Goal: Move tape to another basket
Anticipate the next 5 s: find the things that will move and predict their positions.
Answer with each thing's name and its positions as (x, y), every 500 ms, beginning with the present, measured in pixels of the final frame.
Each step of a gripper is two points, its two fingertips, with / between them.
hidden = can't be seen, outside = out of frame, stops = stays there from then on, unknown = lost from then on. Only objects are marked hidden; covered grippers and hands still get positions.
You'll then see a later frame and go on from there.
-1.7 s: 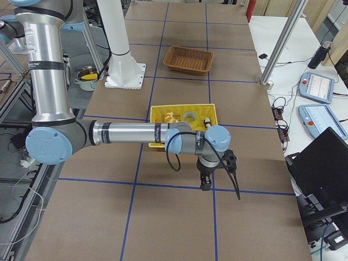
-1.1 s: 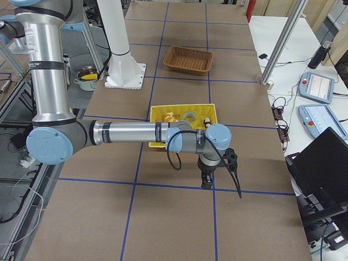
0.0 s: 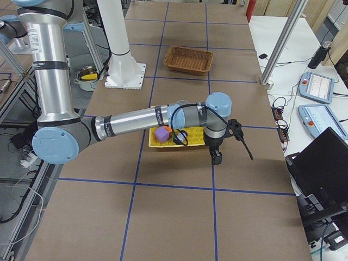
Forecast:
robot's left gripper: outside/(200, 2) outside/(200, 2) outside/(200, 2) outside/(200, 2) outside/(200, 2) outside/(201, 2) outside/(201, 2) outside/(203, 2) outside/(205, 1) (208, 3)/(209, 5) (208, 13)/(209, 12)
robot's right gripper: (207, 146)/(214, 163) (212, 120)/(221, 134) (206, 108)/(215, 121) (198, 109)/(207, 120) (193, 112)/(202, 123) (190, 116)/(199, 126) (190, 119)/(197, 128) (195, 120)/(197, 123) (202, 108)/(204, 111) (204, 88)/(205, 92) (207, 72)/(208, 76)

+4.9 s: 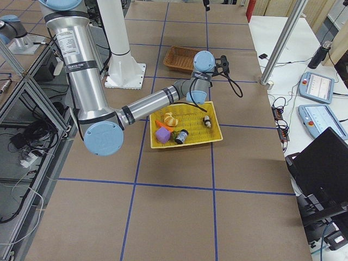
yellow tape roll: hidden hidden (189, 26) (185, 23) (181, 20) stops
robot's left gripper: (207, 11)/(209, 11) (207, 17)/(207, 14) (201, 19)/(205, 9) (191, 20)/(198, 8) (191, 14)/(200, 1) (188, 16)/(198, 3) (185, 18)/(195, 6) (184, 17)/(193, 6) (183, 17)/(191, 7) (183, 18)/(190, 9) (184, 15)/(186, 12)
robot's right gripper: (207, 75)/(208, 79) (202, 59)/(202, 62) (192, 37)/(192, 41) (183, 28)/(183, 32) (179, 28)/(179, 32) (178, 27)/(178, 31) (179, 27)/(179, 30) (180, 28)/(179, 31) (181, 27)/(181, 31) (182, 27)/(182, 30) (182, 24)/(181, 33)

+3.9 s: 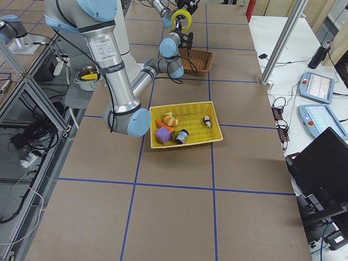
yellow tape roll: (181, 20) (180, 20) (179, 20) (178, 20) (181, 28) (183, 38) (185, 44) (185, 48) (186, 54) (187, 60) (187, 60)
robot's left gripper: (182, 18)/(191, 7) (183, 18)/(190, 9) (184, 15)/(187, 12) (183, 15)/(185, 12) (182, 18)/(184, 15) (184, 33)/(186, 31) (187, 43)/(187, 42) (187, 47)/(187, 47) (186, 55)/(187, 56) (187, 61)/(187, 62) (190, 49)/(190, 54)
robot's right gripper: (181, 28)/(180, 31) (182, 27)/(181, 31) (182, 25)/(181, 32) (181, 24)/(179, 39) (185, 38)/(184, 53) (209, 61)/(209, 77) (234, 81)/(236, 98) (235, 110)/(243, 125) (223, 120)/(232, 134) (219, 119)/(228, 134) (218, 121)/(226, 137)

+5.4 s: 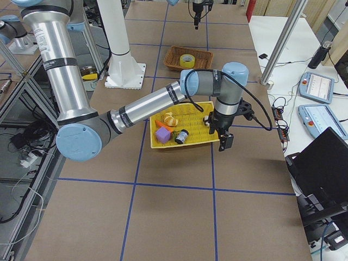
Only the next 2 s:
robot's left gripper: (199, 22)/(196, 29) (200, 2)/(198, 10) outside outside outside
robot's right gripper: (211, 134)/(221, 150) (208, 138)/(216, 155) (210, 144)/(218, 161) (200, 153)/(206, 172) (192, 165)/(197, 184)

